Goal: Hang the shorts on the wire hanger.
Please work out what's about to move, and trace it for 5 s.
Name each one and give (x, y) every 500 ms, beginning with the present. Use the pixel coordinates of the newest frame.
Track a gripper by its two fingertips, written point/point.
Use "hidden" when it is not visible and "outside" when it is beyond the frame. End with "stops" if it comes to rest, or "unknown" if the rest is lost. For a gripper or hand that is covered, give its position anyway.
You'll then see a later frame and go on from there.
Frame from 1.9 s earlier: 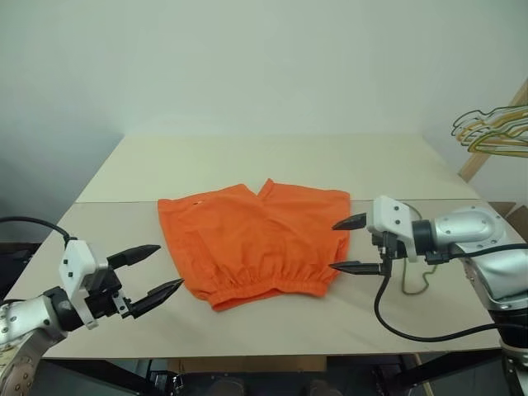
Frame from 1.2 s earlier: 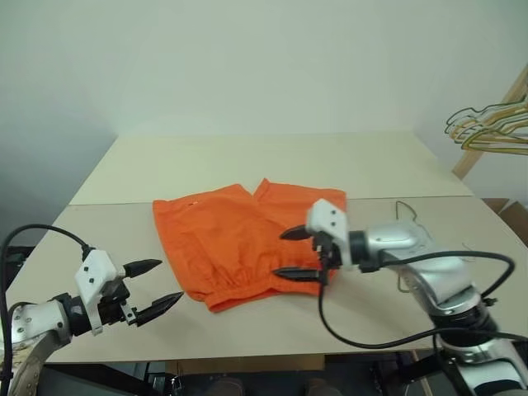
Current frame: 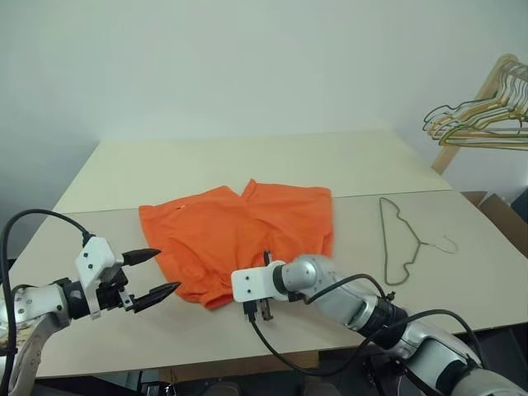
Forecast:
orange shorts: (237, 242) (272, 239) (273, 239) (276, 239) (277, 237) (278, 234) (277, 233) (271, 235) (264, 237) (262, 250) (266, 264)
green wire hanger: (403, 242) (398, 239) (399, 238) (402, 239) (403, 240) (403, 240) (402, 240) (395, 237) (388, 234) (394, 237) (398, 238)
left gripper: (161, 251)/(182, 282) (167, 248)/(185, 280) (169, 249)/(187, 280) (173, 247)/(191, 280) (176, 243)/(190, 275) (178, 238)/(187, 268) (182, 235)/(187, 263) (177, 262)/(179, 277) (172, 288)/(172, 292) (179, 317)/(179, 322) (191, 333)/(191, 349)
right gripper: (256, 287)/(255, 291) (321, 272)/(323, 275) (326, 258)/(332, 283) (312, 273)/(304, 305) (315, 282)/(308, 305) (321, 283)/(319, 294) (325, 282)/(325, 286) (322, 276)/(322, 279) (319, 270)/(320, 272) (329, 277)/(330, 280) (346, 289)/(351, 298)

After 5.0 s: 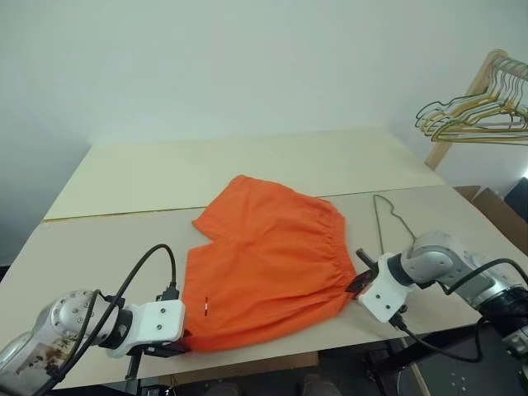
orange shorts: (266, 264) (266, 269) (264, 270) (253, 271) (249, 272) (248, 274) (250, 273) (251, 273) stops
green wire hanger: (398, 238) (398, 238) (397, 237) (384, 232) (380, 230) (378, 231) (368, 223) (327, 191) (276, 173) (253, 163) (244, 160)
left gripper: (191, 333)/(191, 349) (182, 287)/(182, 330) (214, 235)/(225, 278) (229, 236)/(239, 279) (230, 244)/(238, 287) (228, 248)/(236, 291) (226, 231)/(239, 270) (224, 200)/(242, 220) (225, 172)/(239, 177) (229, 157)/(232, 158) (220, 149)/(222, 150)
right gripper: (346, 289)/(351, 298) (339, 255)/(349, 291) (339, 230)/(345, 245) (356, 234)/(359, 243) (349, 239)/(351, 246) (354, 238)/(355, 242) (348, 240)/(348, 243) (320, 224)/(321, 227) (287, 212)/(287, 215) (273, 204)/(271, 211) (283, 199)/(272, 223)

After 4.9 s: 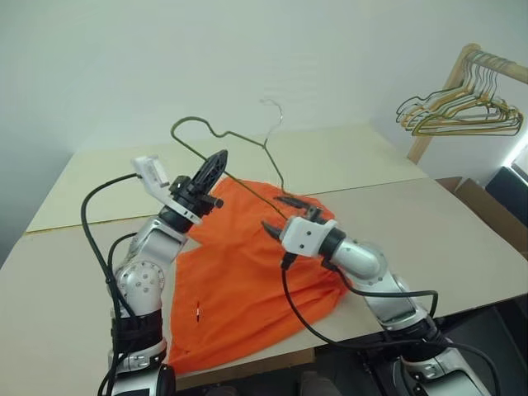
green wire hanger: (248, 162) (231, 152) (233, 151) (236, 151) (238, 151) (280, 143) (354, 197) (404, 255) (406, 262) (385, 254) (357, 247)
left gripper: (226, 150)/(228, 152) (198, 142)/(200, 145) (197, 140)/(200, 143) (197, 137)/(199, 141) (200, 137)/(201, 144) (208, 181)/(215, 202) (215, 226)/(224, 261) (221, 243)/(227, 281) (223, 247)/(229, 287) stops
right gripper: (274, 197)/(262, 222) (318, 205)/(314, 225) (300, 213)/(300, 231) (282, 221)/(285, 236) (279, 229)/(280, 236) (305, 223)/(305, 227) (369, 259)/(369, 262) (418, 303)/(418, 306) (422, 309)/(422, 313) (404, 304)/(404, 308) (375, 292)/(375, 295)

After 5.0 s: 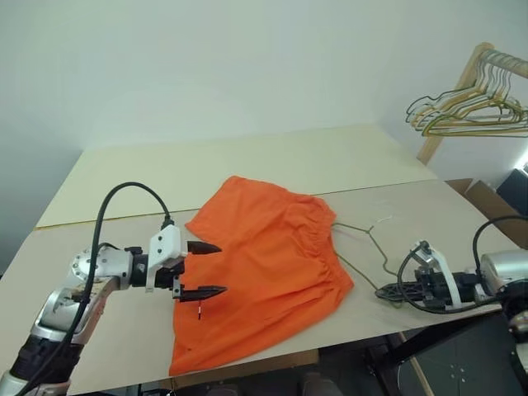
orange shorts: (258, 269) (262, 268) (269, 258) (260, 260) (251, 262) (244, 265) (243, 266) (241, 266) (234, 264) (228, 257) (225, 256)
green wire hanger: (357, 247) (347, 238) (346, 212) (320, 202) (293, 192) (270, 185) (263, 187) (260, 187) (253, 184) (248, 168) (246, 163)
left gripper: (222, 251)/(228, 289) (221, 252)/(227, 290) (221, 251)/(228, 289) (226, 216)/(229, 255) (231, 182)/(229, 220) (234, 158)/(230, 195) (228, 179)/(228, 199) (225, 191)/(226, 195) (217, 188)/(219, 191) (212, 178)/(214, 180) (210, 175)/(212, 178)
right gripper: (375, 292)/(375, 295) (362, 280)/(362, 283) (355, 257)/(355, 259) (341, 243)/(341, 246) (327, 229)/(327, 232) (315, 217)/(315, 220) (311, 214)/(311, 216) (310, 205)/(308, 216) (332, 185)/(323, 210) (319, 222)/(308, 238) (289, 230)/(285, 235)

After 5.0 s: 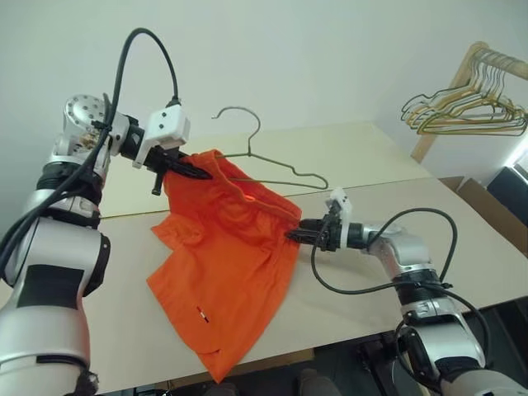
orange shorts: (225, 256) (238, 258) (248, 261) (260, 260) (268, 255) (271, 251) (280, 253) (288, 255) (301, 248) (320, 235) (351, 239)
green wire hanger: (246, 163) (237, 174) (232, 187) (237, 194) (247, 195) (257, 196) (267, 191) (278, 187) (294, 171) (324, 150) (391, 160)
left gripper: (210, 175)/(212, 178) (203, 184)/(204, 188) (199, 195)/(200, 198) (201, 201)/(203, 204) (210, 205)/(211, 208) (222, 209)/(224, 211) (221, 194)/(223, 205) (219, 180)/(223, 198) (211, 156)/(218, 183) (207, 152)/(216, 186) (218, 164)/(230, 199)
right gripper: (289, 230)/(285, 235) (303, 223)/(301, 226) (314, 220)/(313, 224) (316, 207)/(315, 212) (311, 196)/(309, 203) (304, 190)/(302, 206) (311, 195)/(308, 207) (317, 200)/(315, 207) (330, 196)/(328, 199) (354, 184)/(352, 188) (406, 198)/(406, 203)

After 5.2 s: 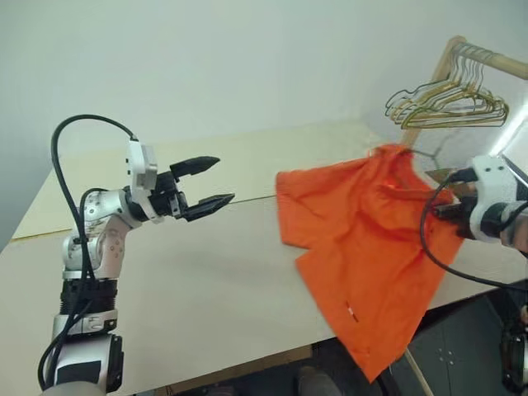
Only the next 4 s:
orange shorts: (368, 243) (433, 215) (460, 205) (464, 215) (466, 217) (468, 219) (472, 224) (484, 241) (495, 257)
left gripper: (220, 159)/(235, 195) (226, 168)/(240, 204) (225, 175)/(239, 210) (229, 162)/(245, 200) (228, 158)/(246, 195) (228, 158)/(246, 195) (223, 163)/(242, 199) (204, 177)/(225, 211) (185, 191)/(209, 223)
right gripper: (434, 209)/(434, 213) (507, 178)/(507, 182) outside outside outside outside outside outside (335, 146)/(318, 178)

